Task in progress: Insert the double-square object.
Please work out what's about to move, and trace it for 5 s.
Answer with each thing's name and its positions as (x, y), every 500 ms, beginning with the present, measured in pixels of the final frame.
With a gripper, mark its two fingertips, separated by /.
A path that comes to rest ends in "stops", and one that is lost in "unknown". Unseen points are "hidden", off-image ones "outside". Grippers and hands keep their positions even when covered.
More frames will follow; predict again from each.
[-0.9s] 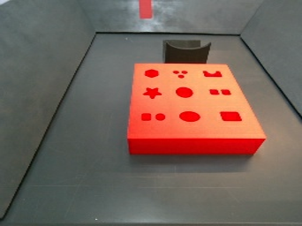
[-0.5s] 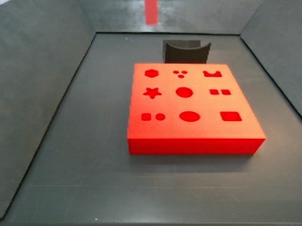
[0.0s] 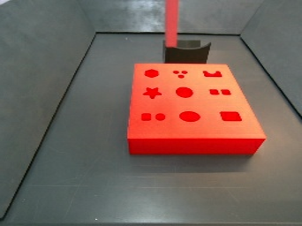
red double-square peg: (172, 16) (188, 26) (205, 33) (214, 37) (216, 43) (215, 51) (220, 57) (226, 59) (226, 61) (229, 64) (237, 66)
gripper: outside (201, 3)/(175, 5) (219, 21)/(194, 21) (231, 23)/(207, 21) (229, 35)/(210, 29) (220, 47)/(208, 39) (228, 53)/(218, 45) (230, 54)/(224, 45) (230, 59)/(226, 48) (231, 63)/(227, 52) (242, 64)/(236, 53)

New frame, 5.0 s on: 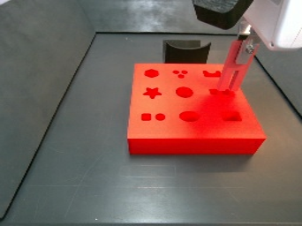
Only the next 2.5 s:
red double-square peg: (237, 66) (237, 67) (234, 69) (230, 71) (225, 80) (220, 90)
gripper: (242, 64)/(236, 53) (242, 64)/(236, 54) (235, 65)/(229, 54) (234, 68)/(229, 57) (228, 80)/(223, 69) (224, 90)/(219, 79)

